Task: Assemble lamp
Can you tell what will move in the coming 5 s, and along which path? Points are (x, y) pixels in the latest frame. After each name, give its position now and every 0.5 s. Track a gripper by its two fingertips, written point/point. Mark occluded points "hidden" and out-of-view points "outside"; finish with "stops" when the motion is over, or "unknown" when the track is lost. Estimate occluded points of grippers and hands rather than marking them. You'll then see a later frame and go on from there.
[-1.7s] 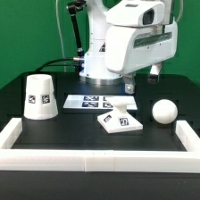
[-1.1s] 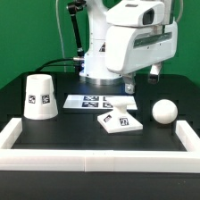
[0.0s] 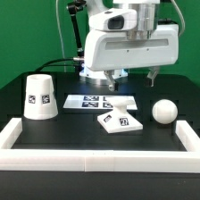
white square lamp base: (120, 116) (120, 116) (120, 116) (120, 116) (119, 117) (121, 119) (127, 127) (137, 133) (152, 135) (162, 138) (168, 142)
gripper: (115, 90)/(145, 87) (110, 95)/(139, 92) (108, 101)/(135, 97) (106, 109)/(133, 105) (109, 107)/(130, 104) (112, 108)/(133, 105) (120, 119)/(143, 116) (122, 123)/(146, 119) (134, 123)/(161, 122) (151, 129)/(179, 127) (157, 133)/(186, 131)

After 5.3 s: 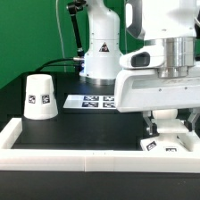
gripper: (157, 133)/(185, 131) (150, 123)/(186, 121) (151, 102)/(185, 101) (156, 103)/(189, 101) (151, 101)/(183, 101) (149, 101)/(181, 102) (149, 102)/(180, 103) (148, 102)/(178, 103) (149, 105)/(179, 108) (149, 110)/(178, 113) (148, 112)/(176, 115)

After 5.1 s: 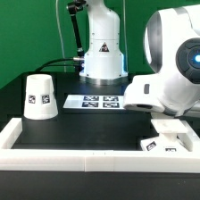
white lamp bulb: (163, 112) (160, 102) (157, 94) (156, 89) (150, 83) (149, 82) (148, 71) (153, 75) (161, 80) (166, 82) (169, 84)
gripper: (150, 113)/(174, 115) (150, 112)/(173, 114) (143, 92)/(168, 91) (145, 98)/(172, 97) (134, 85)/(163, 81) (132, 87)/(162, 84) (133, 70)/(164, 68) (142, 75)/(171, 74) (143, 78)/(173, 77) (152, 79)/(181, 79) (153, 81)/(182, 81)

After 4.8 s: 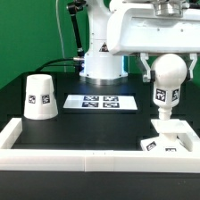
white lamp bulb: (168, 83) (171, 85) (173, 90) (172, 96) (171, 102) stops
gripper: (154, 81)/(183, 80) (156, 82)/(185, 82) (159, 87)/(187, 86) (158, 92)/(186, 91) (158, 100)/(185, 99) (157, 99)/(185, 98) (154, 93)/(188, 91) (155, 88)/(189, 86) (155, 91)/(188, 86) (155, 94)/(188, 89) (157, 95)/(185, 91)

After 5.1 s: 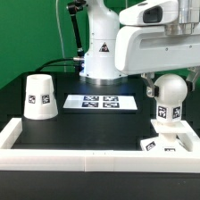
gripper: (157, 95)/(185, 91) (156, 94)/(188, 92) (156, 92)/(188, 95) (160, 91)/(187, 97) (170, 89)/(185, 98) (172, 89)/(184, 100) (164, 91)/(189, 100) (159, 94)/(194, 98) (154, 97)/(193, 96) (155, 100)/(190, 94) (165, 101)/(187, 93)

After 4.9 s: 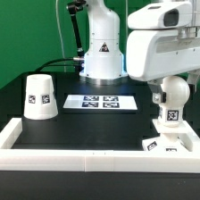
gripper: (163, 101)/(187, 94) (170, 103)/(179, 93) (171, 103)/(171, 94) (169, 102)/(173, 94) (160, 100)/(182, 96) (155, 98)/(186, 97) (152, 96)/(185, 98) (159, 94)/(186, 101) (165, 93)/(182, 103) (163, 93)/(188, 104) (161, 96)/(198, 101)

